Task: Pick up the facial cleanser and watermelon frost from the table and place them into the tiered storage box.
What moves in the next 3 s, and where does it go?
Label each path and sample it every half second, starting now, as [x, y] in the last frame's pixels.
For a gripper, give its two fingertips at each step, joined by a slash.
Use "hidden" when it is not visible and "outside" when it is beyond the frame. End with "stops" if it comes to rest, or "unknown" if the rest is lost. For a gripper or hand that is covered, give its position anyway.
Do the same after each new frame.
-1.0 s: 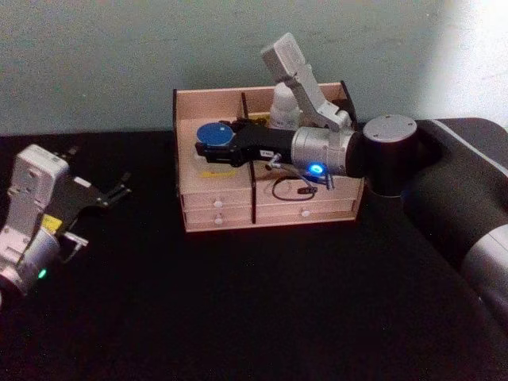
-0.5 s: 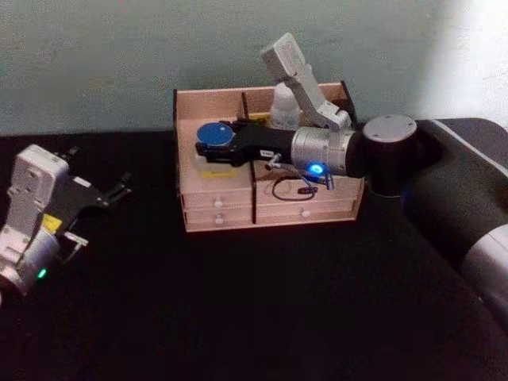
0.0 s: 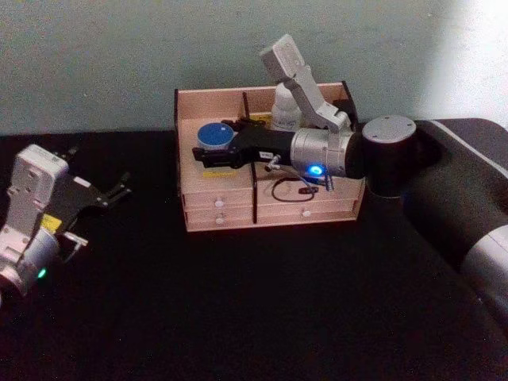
robot's right gripper: [197, 150]/[224, 124] [199, 144]/[228, 116] [227, 121]/[259, 90] [339, 157]/[375, 128] [425, 164]/[479, 148] [424, 174]/[477, 161] [425, 174]/[478, 160]

